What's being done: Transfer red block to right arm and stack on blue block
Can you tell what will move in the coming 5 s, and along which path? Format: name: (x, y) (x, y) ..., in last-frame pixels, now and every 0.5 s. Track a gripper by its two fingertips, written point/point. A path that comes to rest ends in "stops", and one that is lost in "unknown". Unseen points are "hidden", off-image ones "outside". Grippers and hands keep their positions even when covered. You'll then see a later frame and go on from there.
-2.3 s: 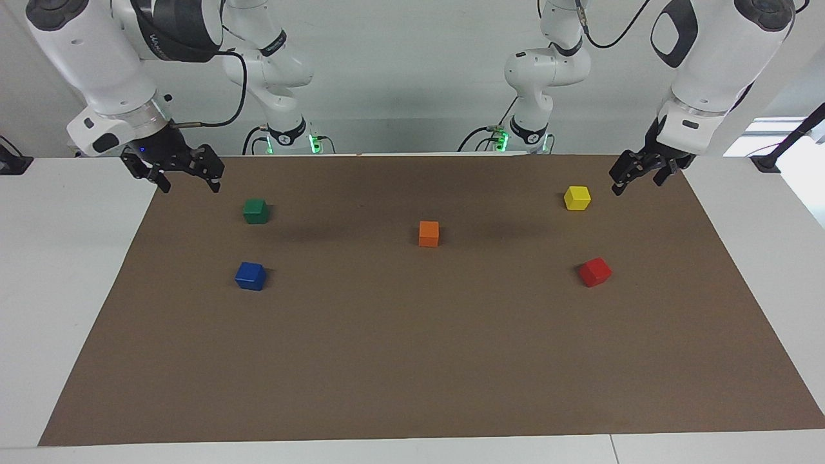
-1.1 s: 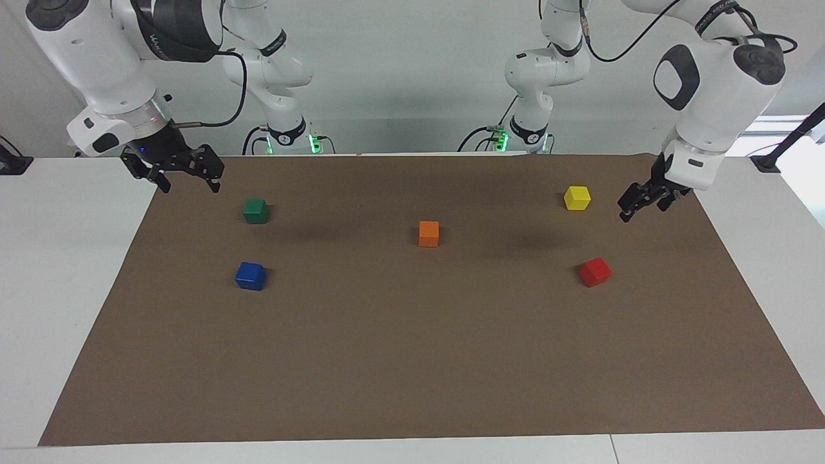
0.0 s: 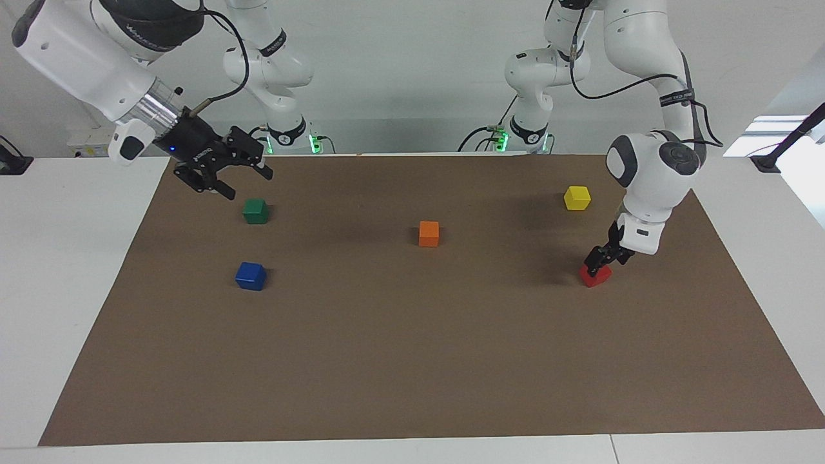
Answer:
red block: (594, 272) (593, 273) (596, 266) (549, 212) (477, 178) (440, 181) (429, 181) (428, 180) (426, 184) (414, 188) (390, 186)
robot's left gripper: (588, 279)/(615, 267) (578, 283)/(598, 275) (584, 261)/(598, 252) (540, 205)/(543, 191) (467, 193)/(461, 173) (437, 202)/(427, 182) (424, 198)/(416, 179) (426, 200)/(419, 180) (441, 201)/(427, 169) (517, 211)/(505, 184) (592, 220)/(592, 197)
robot's right gripper: (256, 199)/(285, 176) (315, 213)/(322, 183) (365, 215)/(354, 186) (417, 198)/(392, 173) (439, 194)/(409, 173) (444, 192)/(414, 169) (453, 190)/(434, 173) (455, 191)/(438, 175) (452, 198)/(436, 182) (437, 196)/(424, 180) (387, 198)/(385, 180)

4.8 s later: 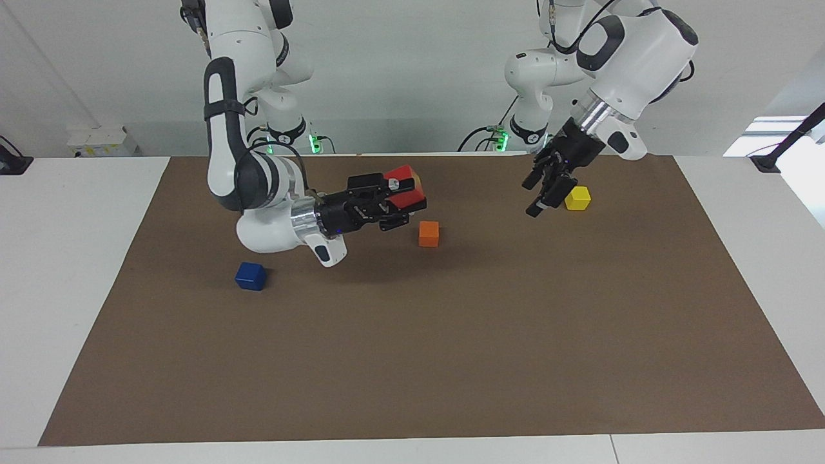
red block: (404, 188) (359, 188) (271, 209) (221, 233) (227, 251) (237, 266) stops
robot's left gripper: (550, 216)/(547, 192) (608, 217)/(623, 196) (609, 198)/(643, 186) (607, 190)/(645, 179) (619, 188)/(658, 177) (628, 195)/(668, 184) (621, 195)/(661, 185) stops
robot's right gripper: (417, 202)/(409, 185) (342, 206)/(347, 188) (269, 231)/(288, 220) (209, 248)/(236, 246) (222, 271)/(246, 270) (227, 282)/(250, 282) stops

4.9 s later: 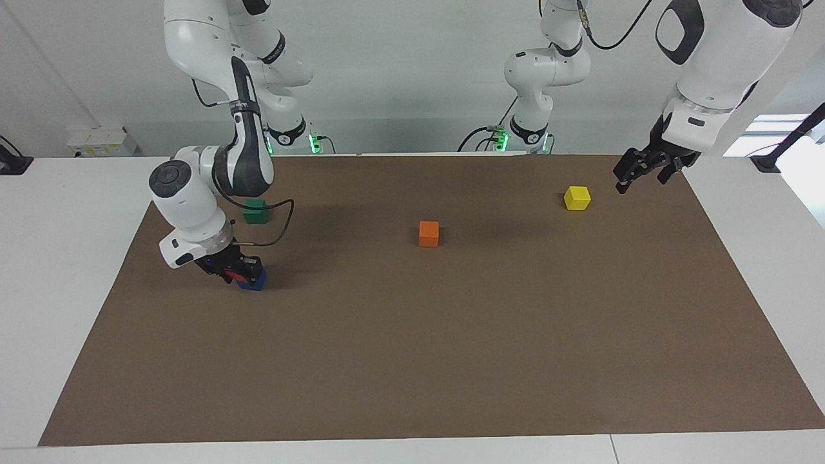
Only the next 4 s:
robot's right gripper: (231, 281)/(252, 284) (233, 281)/(254, 283) (233, 281)/(254, 283) (226, 278)/(261, 282) (223, 269)/(260, 272) (211, 233)/(252, 235) (196, 186)/(241, 187) (188, 192)/(234, 191) (184, 192)/(231, 191)

